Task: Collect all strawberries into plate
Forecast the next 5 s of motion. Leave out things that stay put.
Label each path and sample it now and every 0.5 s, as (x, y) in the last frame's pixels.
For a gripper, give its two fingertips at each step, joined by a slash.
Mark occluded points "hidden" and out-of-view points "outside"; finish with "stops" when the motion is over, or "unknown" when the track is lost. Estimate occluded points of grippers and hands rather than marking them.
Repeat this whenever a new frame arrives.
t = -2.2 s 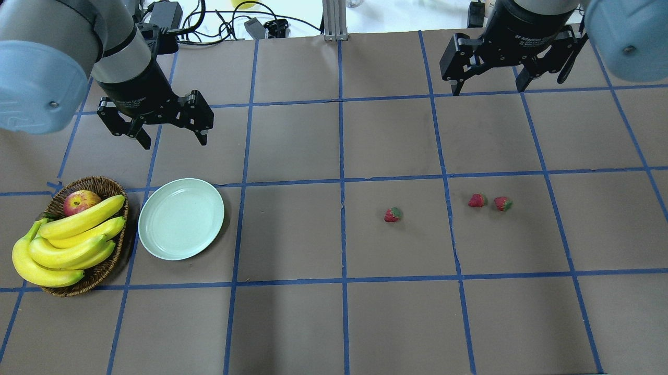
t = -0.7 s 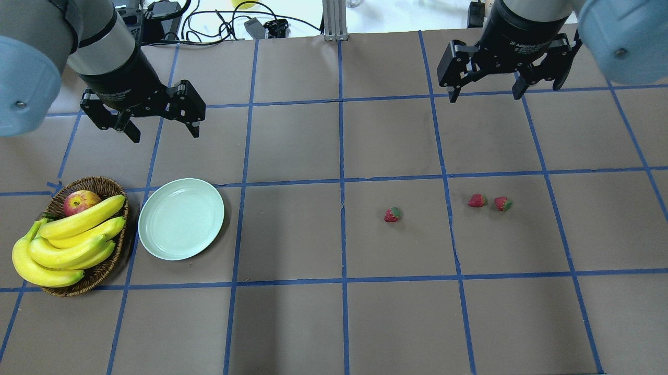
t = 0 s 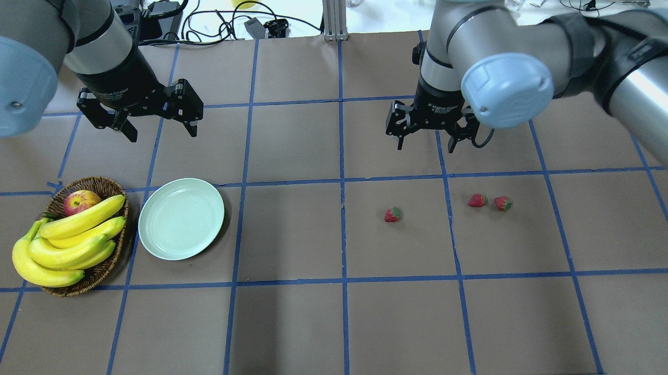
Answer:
red strawberry: (392, 215) (392, 215) (392, 215) (391, 216) (381, 206) (335, 200) (313, 207) (317, 202) (323, 196) stops
robot's left gripper: (139, 138)/(193, 133) (139, 141)/(193, 136) (140, 142)/(194, 137) (140, 142)/(194, 137) (138, 140)/(192, 135) (134, 137)/(189, 132) (130, 140)/(185, 136) (119, 141)/(176, 139) stops
robot's right gripper: (404, 145)/(450, 148) (381, 191)/(420, 197) (379, 210)/(413, 215) (386, 216)/(405, 218) (378, 205)/(390, 208) (331, 200)/(343, 205) (304, 203)/(317, 208) (307, 193)/(339, 202) (378, 172)/(416, 178) (446, 184)/(482, 182) (457, 193)/(492, 190)

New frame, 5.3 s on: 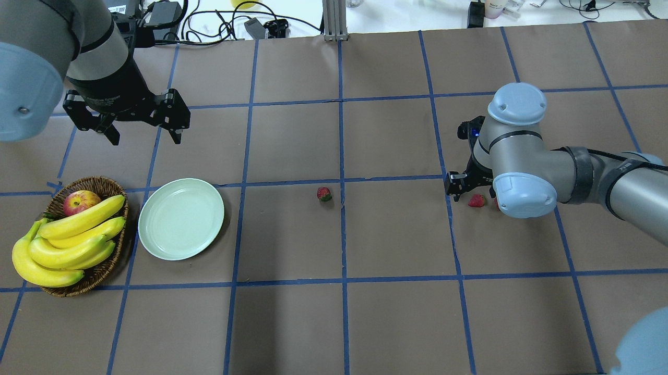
red strawberry: (478, 200) (477, 199) (474, 197) (428, 177) (344, 174) (293, 179) (292, 187) stops
robot's right gripper: (459, 196)/(493, 193) (460, 203)/(491, 200) (467, 200)/(483, 199) (424, 178)/(441, 181) (334, 168)/(350, 174) (285, 183)/(301, 189) (289, 197)/(313, 204) (301, 179)/(331, 185) (372, 154)/(402, 156) (464, 171)/(494, 168) (494, 197)/(523, 193)

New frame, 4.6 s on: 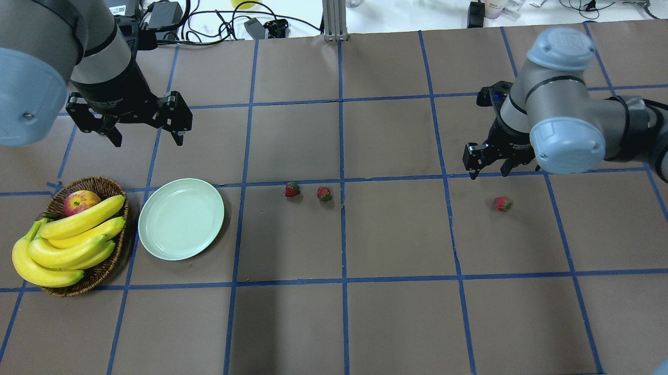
red strawberry: (503, 203) (503, 203) (503, 203) (474, 199) (418, 191) (337, 196) (305, 214) (309, 233) (310, 240) (311, 246) (311, 251)
robot's left gripper: (123, 143)/(179, 141) (124, 146)/(180, 144) (124, 146)/(180, 144) (125, 146)/(180, 144) (125, 146)/(181, 144) (126, 141)/(181, 138) (126, 144)/(181, 141) (126, 143)/(181, 141) (126, 143)/(181, 141) (130, 142)/(184, 139) (138, 147)/(190, 145)
robot's right gripper: (472, 173)/(501, 171) (494, 200)/(523, 197) (493, 208)/(517, 206) (494, 202)/(507, 201) (424, 186)/(438, 188) (333, 199)/(346, 203) (298, 214)/(310, 218) (289, 204)/(317, 214) (312, 173)/(353, 184) (374, 134)/(425, 141) (446, 81)/(507, 83)

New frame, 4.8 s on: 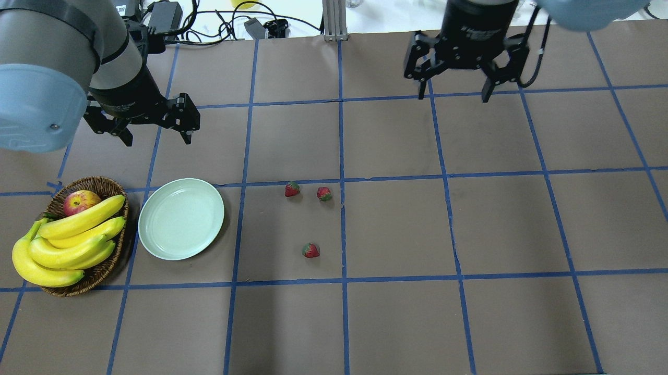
red strawberry: (292, 190) (292, 190) (292, 190) (292, 190) (292, 190) (292, 190) (291, 190) (290, 190) (289, 179) (240, 157) (181, 186)
robot's left gripper: (134, 143)/(187, 140) (151, 144)/(202, 142) (170, 149)/(219, 149) (209, 162)/(252, 160) (239, 164)/(277, 164) (258, 173)/(292, 177) (267, 179)/(299, 186) (276, 185)/(301, 191) (285, 179)/(296, 181) (230, 152)/(242, 154) (161, 179)/(174, 180)
robot's right gripper: (423, 96)/(481, 99) (462, 73)/(524, 73) (457, 79)/(517, 79) stops

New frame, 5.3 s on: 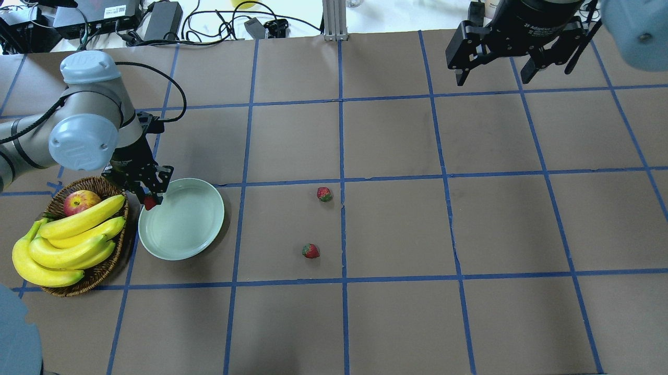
red strawberry: (150, 201) (154, 215) (157, 223) (156, 224) (156, 224) (156, 224) hidden hidden hidden (156, 224) (156, 224)
red strawberry: (311, 251) (311, 251) (311, 251) (311, 251) (311, 251) (311, 251) (311, 251) (311, 251) (311, 247) (312, 240) (279, 189)
robot's left gripper: (146, 201)/(160, 201) (147, 214)/(166, 214) (148, 208)/(186, 204) (200, 193)/(237, 186) (254, 200)/(292, 193) (281, 224)/(319, 214) (295, 244)/(331, 235) (299, 251)/(328, 244) (300, 253)/(326, 247) (305, 246)/(318, 243) (274, 194)/(287, 191)

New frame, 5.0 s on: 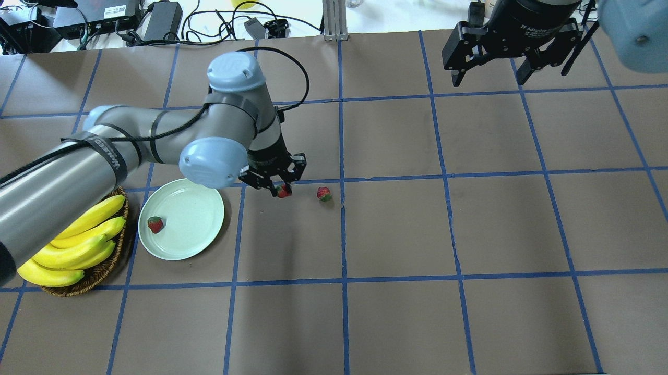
red strawberry: (325, 194) (325, 194) (325, 194) (325, 194) (325, 194) (325, 194) (325, 194) (325, 194) (325, 194) (325, 194) (315, 182)
red strawberry: (283, 191) (201, 170) (176, 197) (200, 194) stops
robot's left gripper: (277, 196)/(290, 193) (187, 171)/(201, 170) (167, 200)/(180, 200) (155, 200)/(189, 200) (183, 166)/(222, 165) (246, 162)/(284, 155) (287, 172)/(322, 157) (303, 187)/(335, 170) (308, 197)/(332, 184) (316, 198)/(332, 189) (314, 189)/(325, 183)

